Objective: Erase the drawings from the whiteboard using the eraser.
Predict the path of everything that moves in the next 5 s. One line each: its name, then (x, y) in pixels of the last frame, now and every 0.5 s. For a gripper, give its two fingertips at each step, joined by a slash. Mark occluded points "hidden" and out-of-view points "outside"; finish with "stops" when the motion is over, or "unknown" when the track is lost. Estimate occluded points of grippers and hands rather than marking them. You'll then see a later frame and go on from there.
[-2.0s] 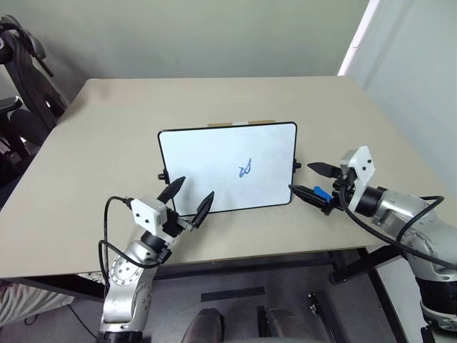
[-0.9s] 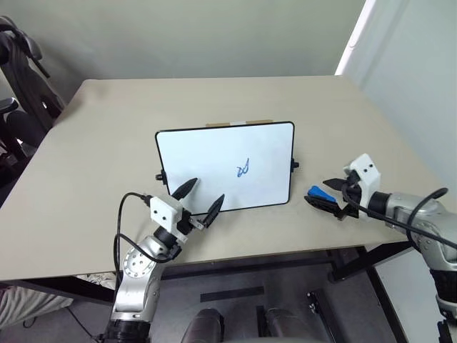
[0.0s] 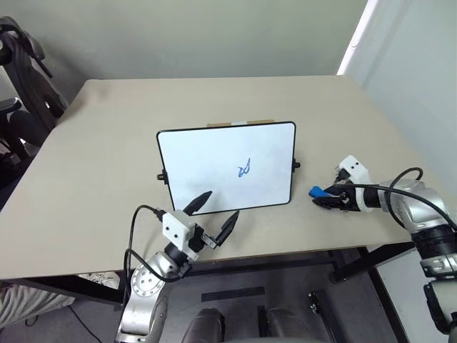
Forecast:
blue eraser: (323, 195) (299, 183) (275, 171) (248, 155) (243, 156) (239, 174) (245, 181) (250, 177) (256, 183) (251, 166) (248, 181)
right gripper: (323, 190)/(312, 201) (298, 178)/(289, 187) (272, 165)/(265, 173) (248, 149)/(242, 157) (246, 152)/(239, 160) (242, 169)/(236, 177) (247, 176)/(241, 184) (252, 172)/(247, 181) (258, 179)/(252, 186) (253, 162)/(248, 171) (251, 177)/(245, 185)

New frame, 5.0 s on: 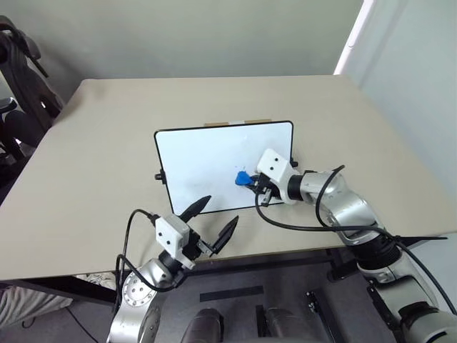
blue eraser: (248, 181) (251, 159) (245, 178) (243, 165) (243, 175) (246, 179) (250, 160) (251, 152) (262, 153) (285, 168) (309, 183)
black-framed whiteboard: (224, 167) (224, 159) (223, 167) (223, 167) (224, 166) (224, 165) (224, 158) (224, 162) (224, 167) stops
right gripper: (251, 177)/(245, 185) (253, 155)/(248, 163) (248, 174)/(241, 182) (245, 160)/(239, 169) (246, 170)/(240, 179) (249, 174)/(243, 183) (252, 156)/(246, 164) (253, 148)/(247, 156) (264, 148)/(257, 156) (288, 162)/(279, 170) (312, 176)/(301, 184)

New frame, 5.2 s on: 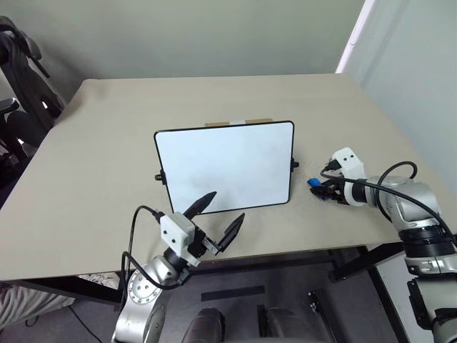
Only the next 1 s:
right gripper: (321, 182)/(310, 189) (322, 170)/(305, 184) (318, 164)/(300, 184)

